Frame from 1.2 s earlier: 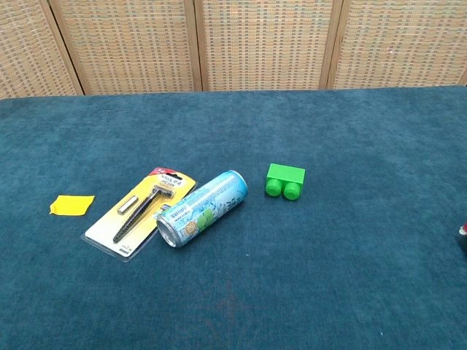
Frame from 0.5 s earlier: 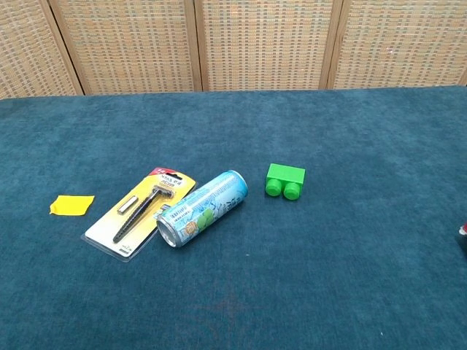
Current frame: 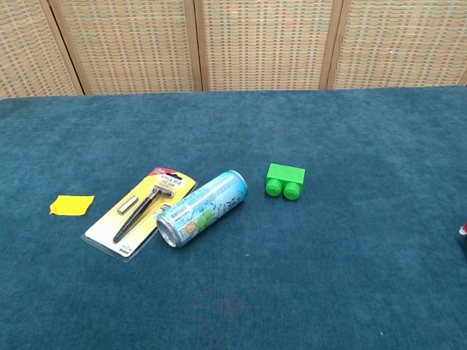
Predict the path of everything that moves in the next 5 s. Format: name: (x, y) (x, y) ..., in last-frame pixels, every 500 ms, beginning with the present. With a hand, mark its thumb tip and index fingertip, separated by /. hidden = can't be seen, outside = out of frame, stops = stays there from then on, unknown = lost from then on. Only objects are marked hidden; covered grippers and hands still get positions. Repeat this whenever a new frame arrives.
five-fingered robot hand: outside (0, 184)/(31, 120) (40, 200)/(73, 135) (42, 207)/(77, 142) (37, 214)/(73, 152) (47, 215)/(80, 153) (53, 216)/(86, 156) (59, 205)/(90, 151) (65, 192)/(92, 144) (60, 187)/(84, 133) (44, 193)/(56, 174)

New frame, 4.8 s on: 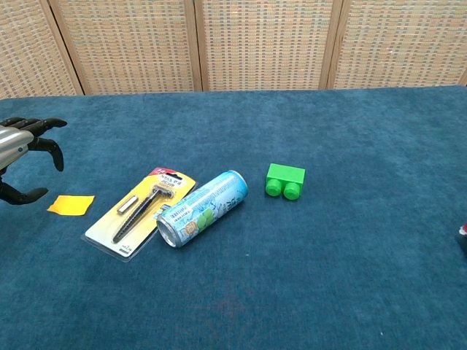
five-fingered robot hand: (47, 190)/(61, 169) (38, 198)/(46, 184) (46, 209)/(54, 194) (47, 210)/(55, 195) (48, 213)/(55, 198) (51, 214)/(58, 201) (58, 212)/(66, 203) (57, 212)/(59, 207) (56, 211)/(57, 208) (55, 209)/(56, 205) (63, 206)/(63, 201)

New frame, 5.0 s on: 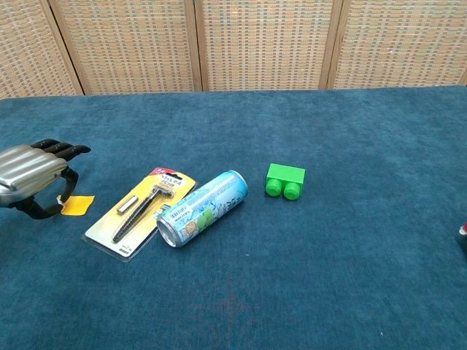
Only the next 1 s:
yellow tape strip: (75, 205) (82, 203) (101, 189)
five-fingered robot hand: (61, 206)/(62, 201) (81, 201)/(81, 195) (101, 182)/(101, 178)

